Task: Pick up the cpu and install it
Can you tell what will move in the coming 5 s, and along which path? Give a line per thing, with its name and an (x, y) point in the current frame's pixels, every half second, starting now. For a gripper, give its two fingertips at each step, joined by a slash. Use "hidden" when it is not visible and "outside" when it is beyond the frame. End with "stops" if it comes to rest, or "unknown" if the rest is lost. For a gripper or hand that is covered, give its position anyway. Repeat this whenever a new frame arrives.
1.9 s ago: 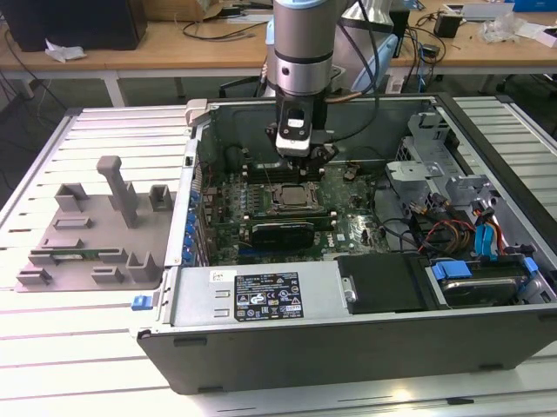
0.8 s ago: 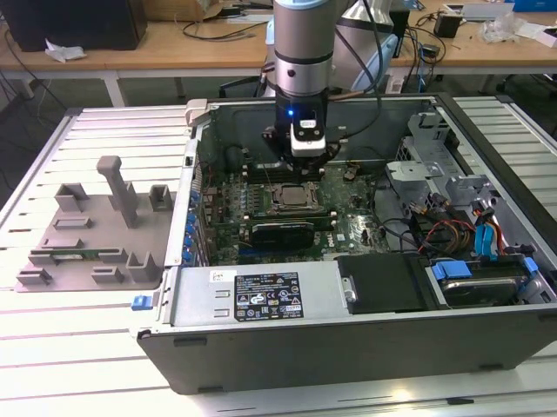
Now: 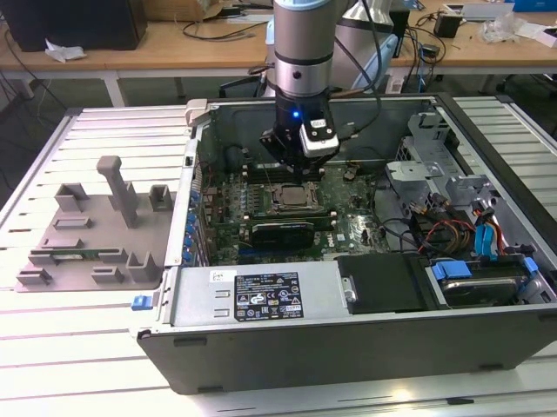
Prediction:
gripper: (300, 183)/(299, 183) (300, 183)/(299, 183) (299, 183)/(299, 183) (299, 183)/(299, 183) (299, 184)/(299, 184) (295, 186)/(295, 186) (293, 188)/(293, 188) (293, 189)/(293, 189) (292, 190)/(292, 190) stops

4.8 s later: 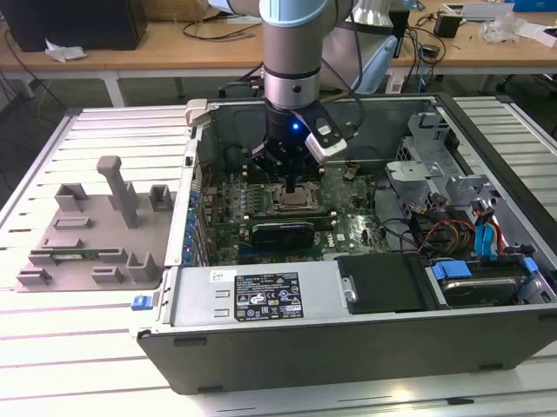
gripper: (290, 191)/(290, 191) (285, 194)/(285, 194) (282, 195)/(282, 195) stops

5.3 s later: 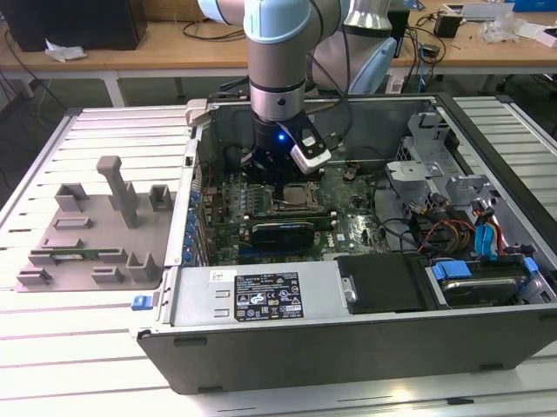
gripper: (280, 197)/(279, 197) (280, 199)/(279, 199) (278, 199)/(278, 199) (276, 199)/(276, 199) (274, 196)/(274, 196) (275, 192)/(274, 192) (277, 192)/(277, 192) (289, 192)/(289, 192) (300, 191)/(300, 191) (300, 187)/(300, 187) (301, 182)/(300, 182)

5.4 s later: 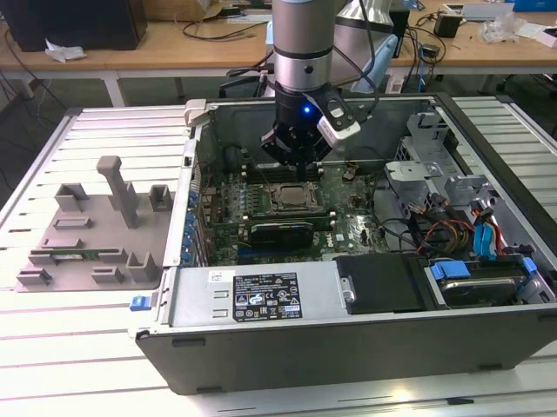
gripper: (301, 180)/(301, 180) (300, 180)/(299, 180) (300, 180)/(299, 180) (300, 180)/(299, 180) (300, 180)/(299, 180) (300, 178)/(299, 178) (299, 177)/(299, 177) (295, 178)/(295, 178) (286, 178)/(285, 178) (280, 178)/(280, 178) (273, 178)/(272, 178)

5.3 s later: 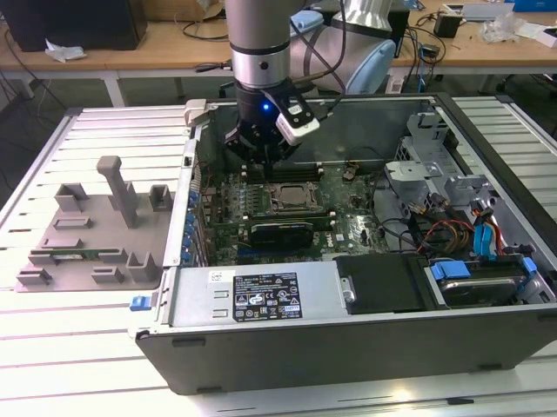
gripper: (270, 178)/(270, 178) (266, 178)/(265, 178) (262, 178)/(261, 178) (258, 178)/(257, 179) (256, 179)/(256, 179) (256, 176)/(255, 176) (252, 175)/(252, 175) (251, 170)/(250, 170) (249, 168)/(249, 168) (249, 164)/(248, 164) (249, 162)/(248, 162)

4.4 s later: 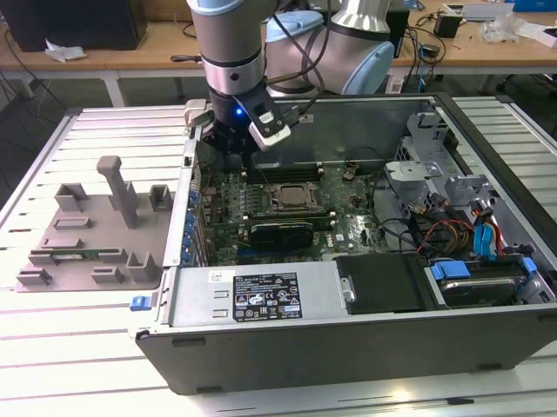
metal CPU socket lever: (260, 173) (260, 173) (263, 172) (269, 170) (277, 172) (284, 175) stops
gripper: (249, 166)/(248, 166) (249, 163)/(248, 163) (251, 162)/(251, 162) (262, 162)/(262, 162) (270, 162)/(270, 162) (277, 162)/(276, 162) (277, 162)/(277, 162) (286, 172)/(285, 172) (289, 172)/(288, 172) stops

